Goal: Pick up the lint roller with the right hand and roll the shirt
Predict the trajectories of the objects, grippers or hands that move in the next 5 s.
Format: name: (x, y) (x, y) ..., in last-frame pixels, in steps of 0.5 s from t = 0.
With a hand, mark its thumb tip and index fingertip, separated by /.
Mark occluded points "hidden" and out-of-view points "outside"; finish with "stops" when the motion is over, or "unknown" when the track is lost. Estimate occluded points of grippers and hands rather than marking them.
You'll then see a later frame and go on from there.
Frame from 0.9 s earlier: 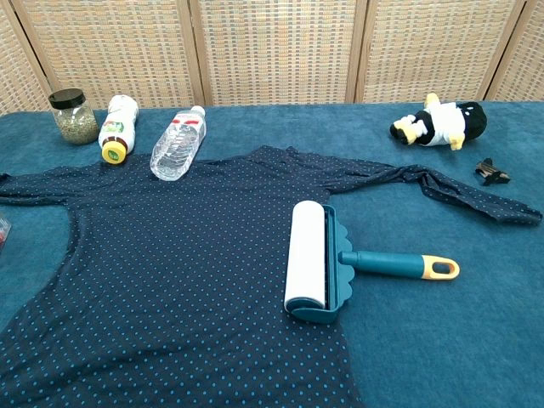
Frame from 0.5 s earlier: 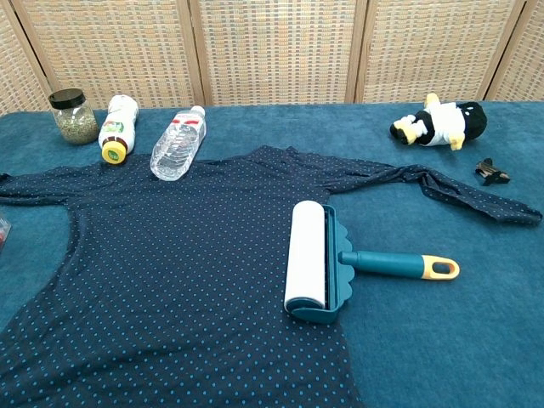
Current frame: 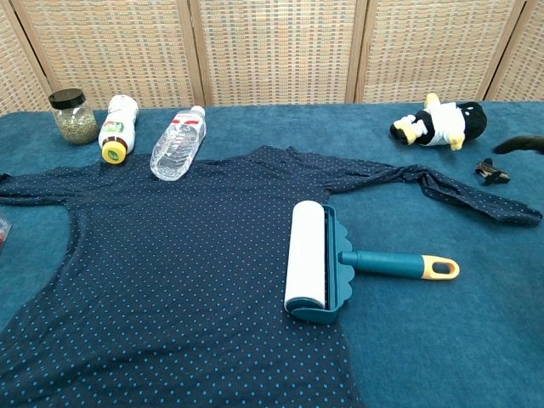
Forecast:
teal lint roller: (340, 262) (340, 262) (340, 262) (340, 262) (341, 262) (326, 227) (274, 218) (237, 235) (285, 229) (303, 223) hidden
right robot hand: (542, 208)/(496, 150) (429, 270)/(393, 222) (398, 273)/(369, 236) (389, 282)/(366, 247) (389, 280)/(369, 250) (374, 235)/(355, 211) (321, 217)/(302, 196) (280, 228)/(260, 209) (328, 221)/(308, 202) (346, 212)/(326, 195) outside

